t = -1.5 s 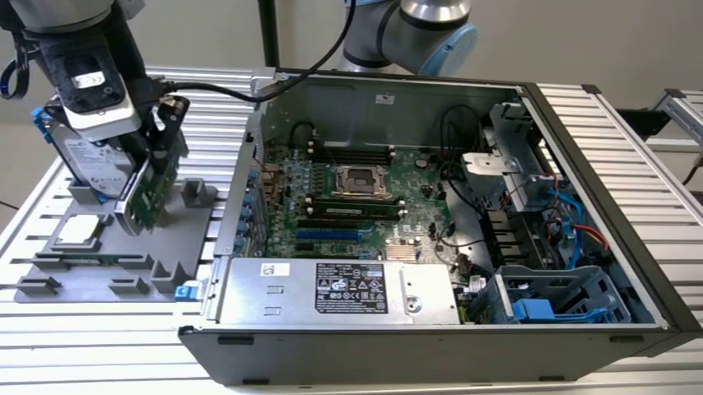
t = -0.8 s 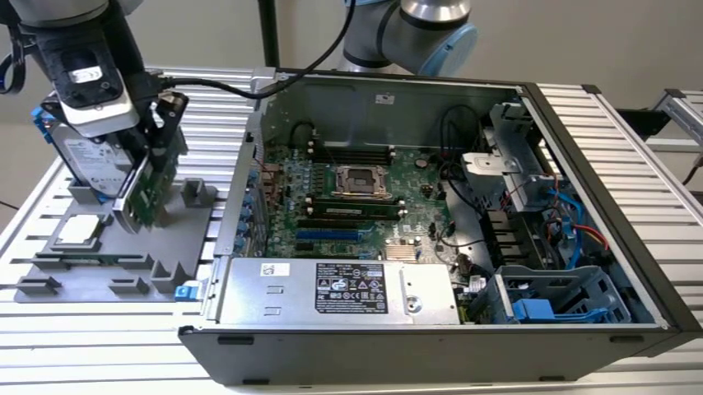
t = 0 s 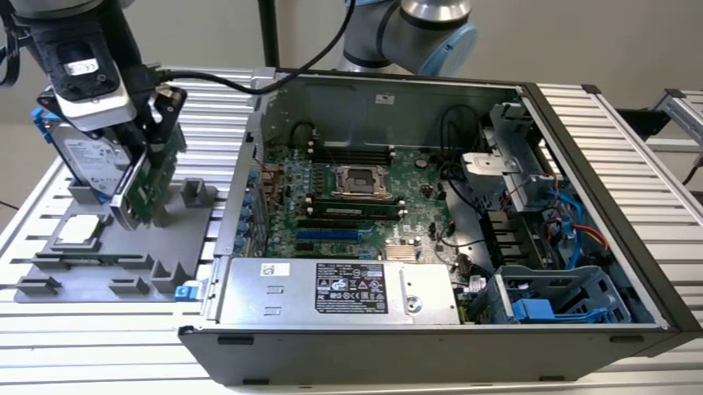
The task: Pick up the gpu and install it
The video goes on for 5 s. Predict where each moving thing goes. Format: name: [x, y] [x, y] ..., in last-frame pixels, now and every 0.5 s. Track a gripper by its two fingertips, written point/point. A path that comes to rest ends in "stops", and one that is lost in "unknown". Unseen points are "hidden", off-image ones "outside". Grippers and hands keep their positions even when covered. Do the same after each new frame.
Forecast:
green and black graphics card: [147, 174] [146, 172] [144, 169] [143, 166] [141, 161] [138, 156] [136, 152] [134, 147] [132, 143] [130, 140] [128, 136]
gripper: [152, 160]/[152, 160] [151, 158]/[151, 158] [150, 155]/[150, 155] [148, 151]/[148, 151] [146, 147]/[146, 147] [144, 142]/[144, 142] [142, 138]/[142, 138] [139, 133]/[139, 133] [137, 128]/[137, 128] [135, 123]/[135, 123] [134, 120]/[134, 120]

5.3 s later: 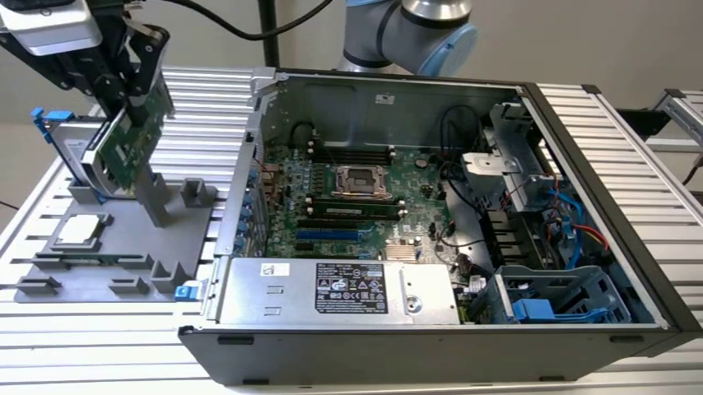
green and black graphics card: [127, 134] [126, 130] [124, 127] [123, 124] [122, 123] [122, 123] [125, 122] [130, 122] [135, 123] [142, 123] [150, 123]
gripper: [133, 118]/[133, 118] [131, 114]/[131, 114] [129, 109]/[129, 109] [128, 106]/[128, 106] [127, 105]/[127, 105] [127, 104]/[127, 104] [131, 105]/[131, 105] [137, 105]/[137, 105] [144, 105]/[144, 105] [151, 106]/[151, 106] [158, 106]/[158, 106]

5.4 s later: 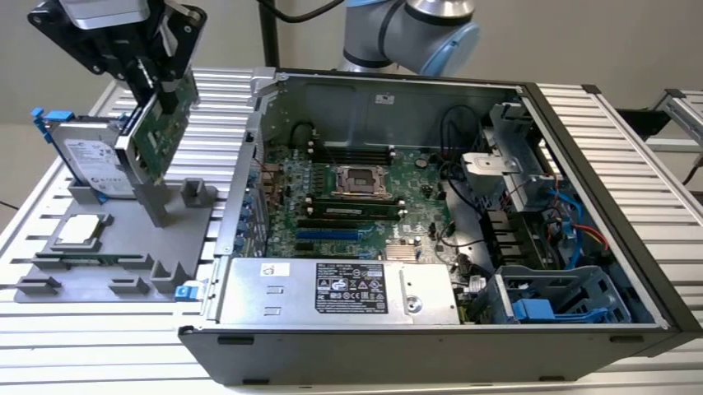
green and black graphics card: [157, 123] [163, 123] [169, 123] [175, 124] [182, 124] [189, 124] [197, 125] [204, 125] [212, 125] [220, 125] [228, 125]
gripper: [164, 106]/[164, 106] [170, 106]/[170, 106] [174, 106]/[174, 106] [181, 106]/[181, 106] [188, 106]/[188, 106] [195, 107]/[195, 107] [204, 107]/[204, 107] [212, 107]/[212, 107] [219, 107]/[219, 107] [227, 108]/[227, 108] [237, 108]/[237, 108]

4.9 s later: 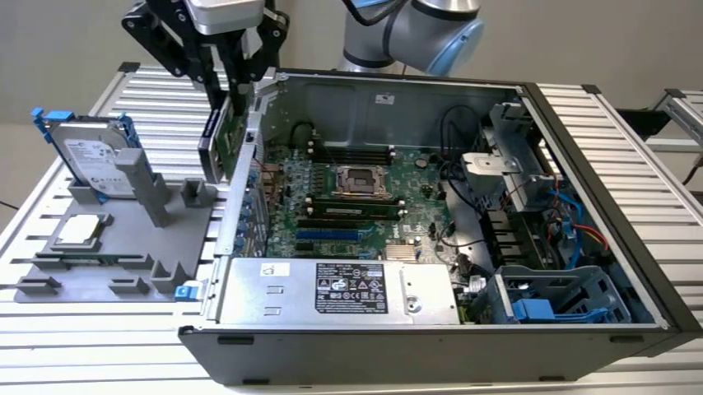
green and black graphics card: [226, 125] [235, 125] [244, 126] [253, 126] [261, 126] [270, 126] [279, 127] [288, 127] [297, 127] [306, 127] [315, 127]
gripper: [235, 108]/[235, 108] [245, 108]/[245, 108] [255, 108]/[255, 108] [265, 109]/[265, 109] [274, 109]/[274, 109] [282, 109]/[282, 109] [290, 109]/[290, 109] [298, 110]/[298, 110] [305, 110]/[305, 110] [313, 110]/[313, 110] [320, 110]/[320, 110]

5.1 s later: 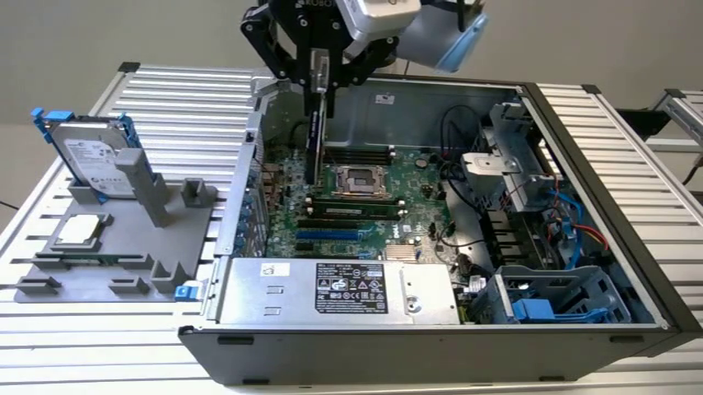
green and black graphics card: [316, 127] [327, 128] [339, 128] [350, 128] [362, 128] [373, 129] [382, 129] [388, 129] stops
gripper: [322, 110]/[322, 110] [332, 110]/[332, 110] [342, 110]/[342, 110] [353, 111]/[353, 111] [364, 111]/[364, 111] [376, 111]/[376, 111] [386, 112]/[386, 112] [390, 112]/[390, 112] stops

